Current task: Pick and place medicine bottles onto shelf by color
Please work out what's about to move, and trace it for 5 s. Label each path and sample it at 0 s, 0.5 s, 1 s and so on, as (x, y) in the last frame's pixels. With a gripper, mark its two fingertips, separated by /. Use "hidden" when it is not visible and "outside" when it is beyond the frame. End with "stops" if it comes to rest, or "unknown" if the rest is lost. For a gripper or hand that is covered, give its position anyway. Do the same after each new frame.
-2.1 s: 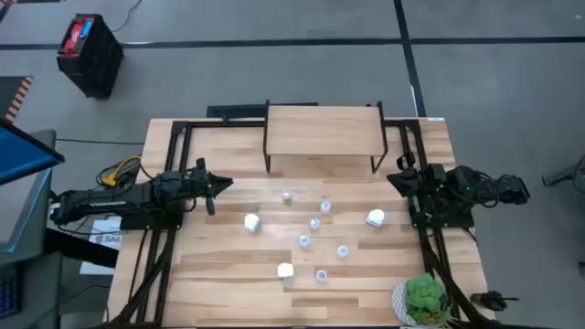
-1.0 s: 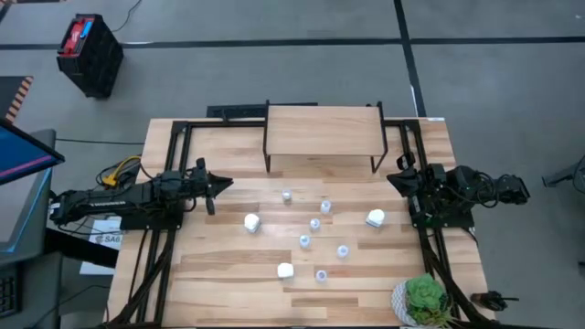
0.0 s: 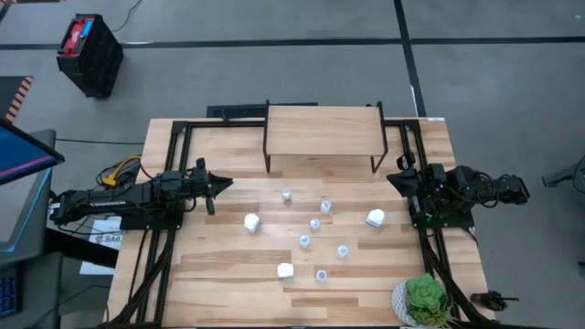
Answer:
robot's left gripper: (233, 180)/(234, 182) (233, 180)/(234, 182) (233, 180)/(234, 182) (232, 175)/(233, 177) (231, 173)/(232, 174) (230, 168)/(234, 178) (229, 164)/(233, 176) stops
robot's right gripper: (388, 177)/(387, 175) (388, 177)/(387, 175) (387, 177)/(387, 175) (386, 162)/(386, 160) (383, 172)/(385, 159) (381, 180)/(381, 167) (352, 198)/(352, 185) (329, 197)/(331, 186) (324, 200)/(325, 186) (324, 212)/(325, 197) (324, 213)/(324, 198)

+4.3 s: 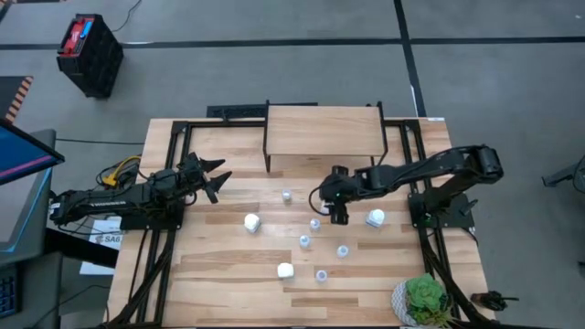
robot's right gripper: (324, 208)/(325, 193) (325, 212)/(325, 197) (323, 214)/(323, 199) (323, 214)/(323, 199) (325, 214)/(325, 199) (323, 214)/(324, 199) (324, 214)/(324, 200) (323, 209)/(323, 201) (315, 183)/(317, 174) (338, 118)/(343, 111) (348, 113)/(354, 108)

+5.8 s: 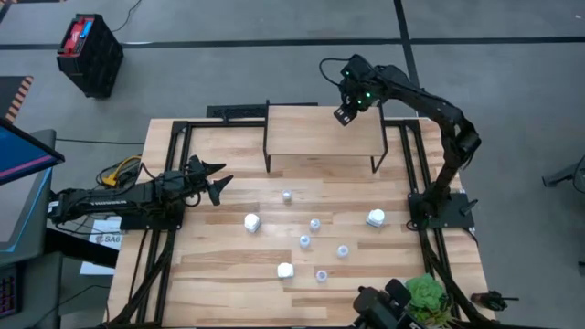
robot's right gripper: (343, 115)/(352, 108) (340, 104)/(349, 96) (331, 122)/(338, 112) (345, 165)/(346, 153) (366, 200)/(367, 188) (344, 227)/(344, 216) (343, 236)/(342, 225) (353, 256)/(355, 247) (340, 262)/(345, 254) (338, 258)/(342, 245) (345, 259)/(349, 245)

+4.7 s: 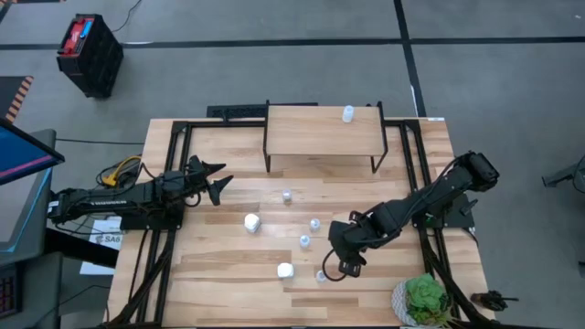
robot's right gripper: (341, 260)/(344, 246) (342, 254)/(346, 240) (342, 258)/(345, 244) (342, 258)/(345, 244) (339, 252)/(342, 243) (341, 222)/(340, 214) (339, 161)/(343, 153) (348, 137)/(353, 131) (343, 136)/(350, 128) (345, 132)/(353, 124) (346, 118)/(356, 109)

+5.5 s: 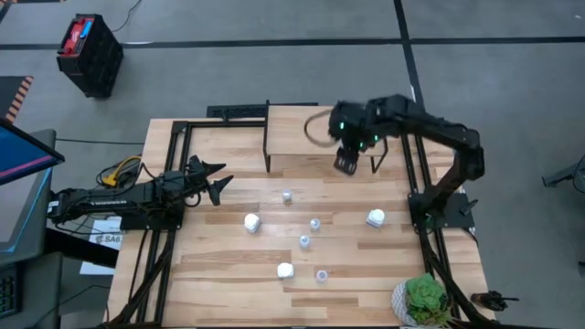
robot's left gripper: (227, 165)/(234, 176) (228, 167)/(234, 177) (231, 173)/(236, 185) stops
robot's right gripper: (338, 158)/(343, 147) (314, 218)/(313, 204) (302, 248)/(300, 236) (311, 244)/(311, 234) (304, 245)/(304, 235) (302, 245)/(303, 228) (305, 255)/(305, 237) (304, 247)/(304, 229) (309, 247)/(309, 230) (304, 246)/(304, 229) (305, 245)/(304, 229)

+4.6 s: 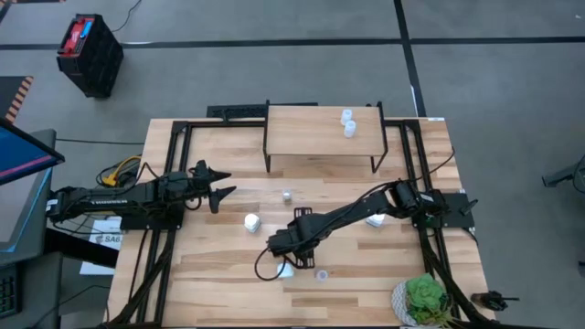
robot's right gripper: (304, 246)/(304, 229) (305, 244)/(304, 231) (309, 221)/(309, 213) (319, 162)/(322, 154) (334, 129)/(339, 122) (351, 147)/(356, 140) (351, 145)/(357, 139) (348, 144)/(354, 138) (347, 145)/(356, 137) (347, 144)/(357, 135) (336, 147)/(346, 138)

